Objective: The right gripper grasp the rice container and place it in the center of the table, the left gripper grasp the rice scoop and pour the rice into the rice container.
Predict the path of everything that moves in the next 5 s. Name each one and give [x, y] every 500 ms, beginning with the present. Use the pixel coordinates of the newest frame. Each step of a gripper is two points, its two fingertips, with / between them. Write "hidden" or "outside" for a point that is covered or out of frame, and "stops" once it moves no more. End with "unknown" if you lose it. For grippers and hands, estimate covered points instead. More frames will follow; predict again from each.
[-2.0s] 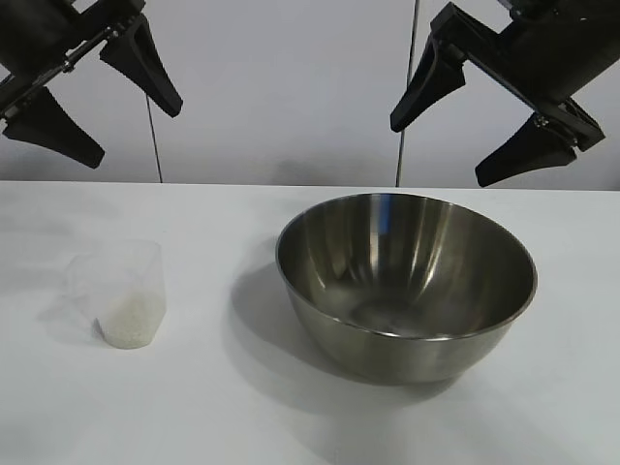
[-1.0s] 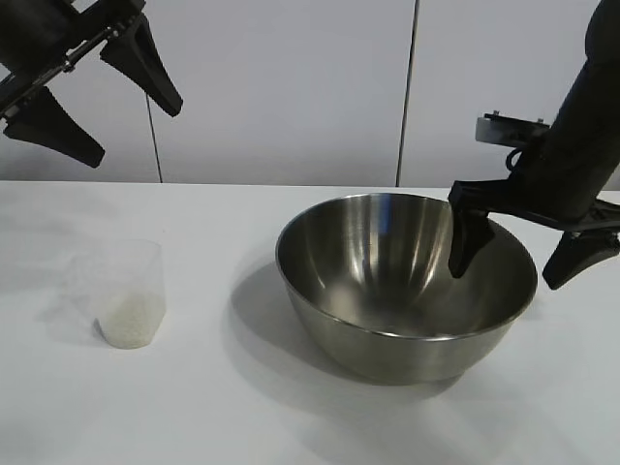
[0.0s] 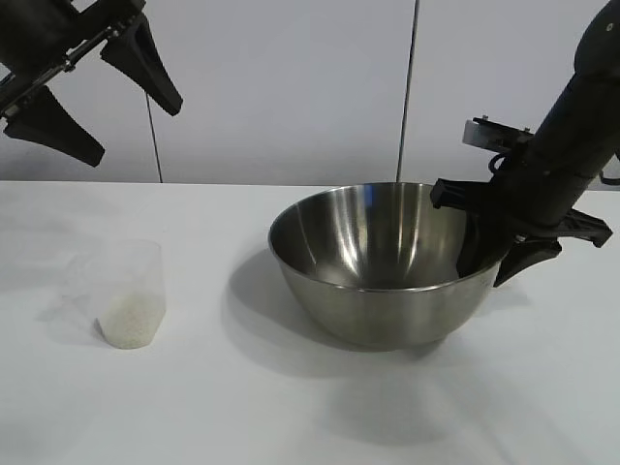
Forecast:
stainless steel bowl: [386, 264] [379, 263] [377, 260] [380, 256] [381, 252] [345, 252] [302, 280] [307, 285] [312, 288] stops
right gripper: [464, 275]/[492, 284] [453, 265]/[484, 274] [447, 256]/[481, 262] [450, 248]/[486, 252] [450, 242]/[487, 244] [415, 246]/[452, 251] [377, 278]/[411, 287] [379, 240]/[435, 251] [387, 173]/[468, 186] [550, 107]/[618, 118] outside

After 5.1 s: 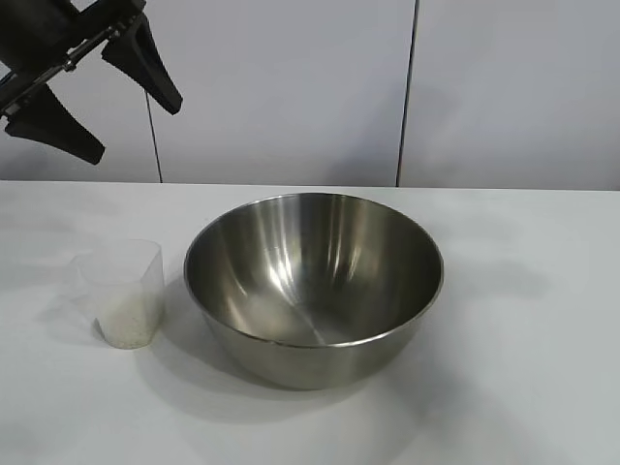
left gripper: [99, 159]/[177, 108] [99, 159]/[177, 108] [99, 159]/[177, 108] [99, 159]/[177, 108] [99, 158]/[178, 107] [101, 158]/[180, 107] [85, 132]/[131, 96] [66, 101]/[75, 82] [32, 159]/[32, 144] [52, 224]/[49, 213] [73, 289]/[66, 283]

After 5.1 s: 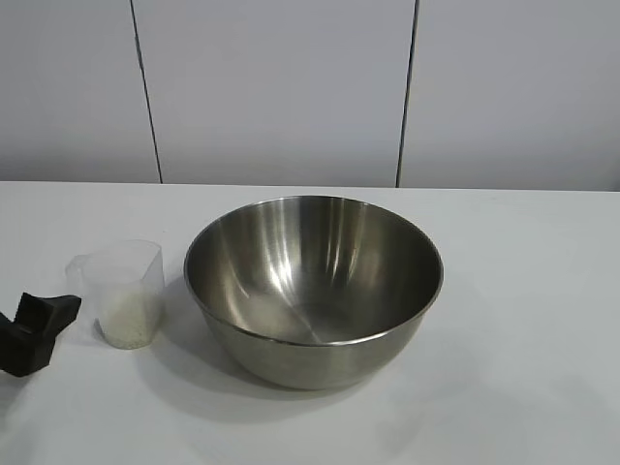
clear plastic rice scoop: [121, 293] [121, 293] [121, 292] [117, 291] [105, 287] [99, 284] [101, 283] [134, 218] [200, 135] [252, 134] [278, 166]
white rice: [131, 321] [131, 321] [131, 320] [126, 318] [112, 314] [106, 311] [107, 310] [137, 245] [191, 162] [246, 177] [281, 252]
left gripper: [77, 304]/[70, 299] [78, 318]/[71, 313] [79, 307]/[71, 302] [87, 277]/[77, 269] [77, 267]/[67, 256] [73, 261]/[62, 249] [74, 260]/[63, 249] [110, 188]/[101, 177] [180, 91]/[176, 80] [266, 90]/[268, 76] [317, 133]/[316, 118]

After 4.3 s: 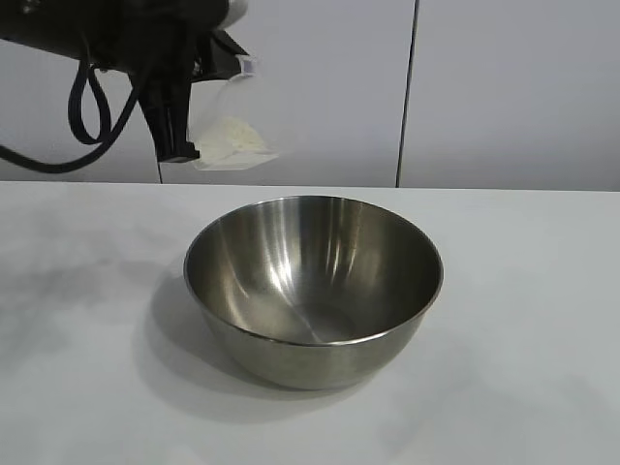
clear plastic rice scoop: [240, 120] [266, 152] [292, 183] [300, 188] [308, 188] [343, 189] [261, 128] [157, 58] [124, 179] [130, 282] [143, 297]
white rice: [231, 144] [266, 219] [300, 293] [307, 315] stops
left gripper: [244, 71]/[246, 57] [295, 114]/[295, 100] [346, 157]/[344, 142] [356, 163]/[355, 147] [365, 162]/[364, 146] [388, 149]/[391, 137] [267, 85]/[265, 78] [122, 17]/[114, 13] [87, 162]/[78, 150] [102, 265]/[92, 253] [122, 280]/[111, 269]

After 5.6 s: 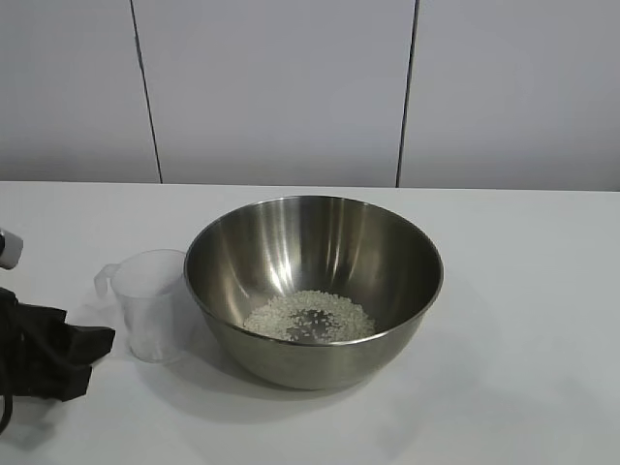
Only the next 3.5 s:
left gripper: [111, 341]/[108, 330] [87, 247]/[84, 230] [60, 129]/[48, 75] outside outside outside outside outside

